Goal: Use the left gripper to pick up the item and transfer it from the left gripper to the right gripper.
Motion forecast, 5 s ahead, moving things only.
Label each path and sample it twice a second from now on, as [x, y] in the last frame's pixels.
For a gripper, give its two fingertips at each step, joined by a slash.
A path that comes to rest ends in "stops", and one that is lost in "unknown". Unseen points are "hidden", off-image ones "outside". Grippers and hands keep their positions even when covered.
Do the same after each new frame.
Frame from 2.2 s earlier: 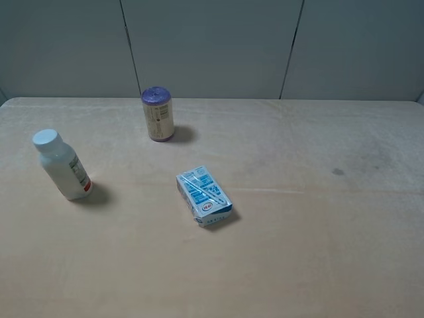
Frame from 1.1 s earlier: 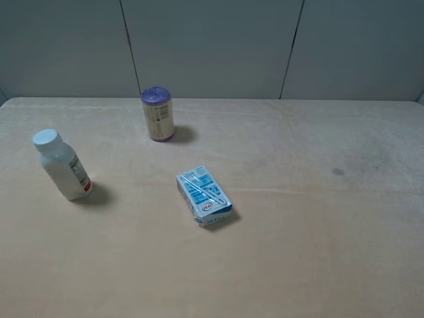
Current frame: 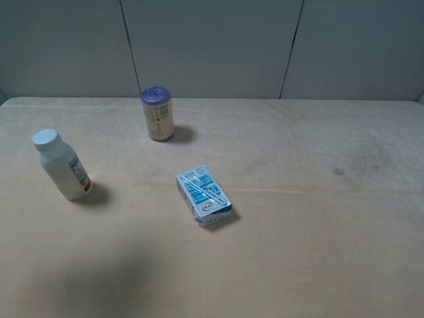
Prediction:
white plastic bottle: [64, 166] [64, 166] [64, 166] [64, 166] [64, 166] [64, 166] [57, 153] [51, 140] [61, 125] [108, 107] [171, 97]
left gripper: outside outside outside [18, 165]/[84, 145] [31, 171]/[95, 154] [34, 172]/[93, 157] [30, 159]/[82, 145] [26, 144]/[71, 133] [37, 130]/[79, 118] [87, 111]/[125, 97] [150, 105]/[182, 83]

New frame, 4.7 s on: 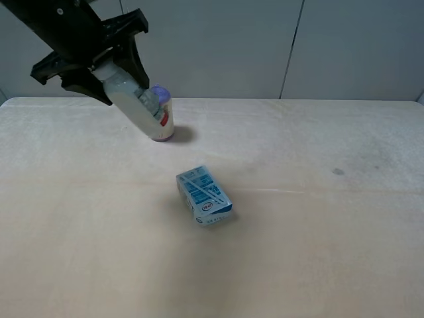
white plastic bottle: [131, 100] [193, 96] [224, 99] [230, 108] [231, 115] [230, 117] [229, 120] stops
left gripper: [110, 105]/[146, 88] [173, 106]/[202, 80] [203, 109]/[230, 81] [207, 115]/[234, 89] [207, 121]/[234, 96] [206, 123]/[233, 97] [205, 125]/[232, 99] stops
right gripper: outside outside outside outside outside outside outside [260, 132]/[297, 83] [242, 142]/[278, 92] [224, 153]/[259, 102] [217, 155]/[250, 108]

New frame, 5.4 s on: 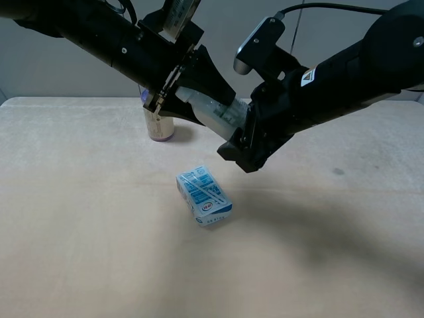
white plastic bottle: [229, 121] [229, 121] [228, 119] [226, 117] [226, 116] [226, 115] [226, 115] [226, 116] [227, 119] [227, 119] [249, 107]
left gripper: [205, 126]/[232, 101] [206, 123]/[233, 98] [204, 126]/[237, 93] [189, 117]/[226, 78] [127, 76]/[162, 40] [55, 34]/[91, 5] outside outside outside outside outside
right gripper: [218, 152]/[249, 110] [222, 147]/[245, 116] [223, 150]/[246, 118] [223, 152]/[246, 120] [223, 152]/[246, 120] [223, 152]/[246, 120] [223, 152]/[246, 120] [223, 153]/[247, 121] [223, 155]/[247, 123] [223, 155]/[247, 123] [242, 143]/[269, 115]

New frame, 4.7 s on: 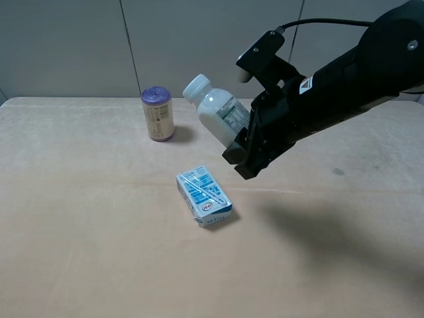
white plastic bottle: [227, 119] [265, 97] [300, 104] [331, 133] [329, 141] [325, 148] [324, 154] [324, 158] stops
right gripper: [223, 155]/[247, 123] [257, 133]/[286, 108] [288, 135]/[319, 116] [317, 156]/[347, 140] [316, 161]/[347, 147] [315, 167]/[345, 152] [318, 160]/[354, 148] [325, 145]/[370, 136] [351, 131]/[408, 125] [403, 157]/[423, 151] outside

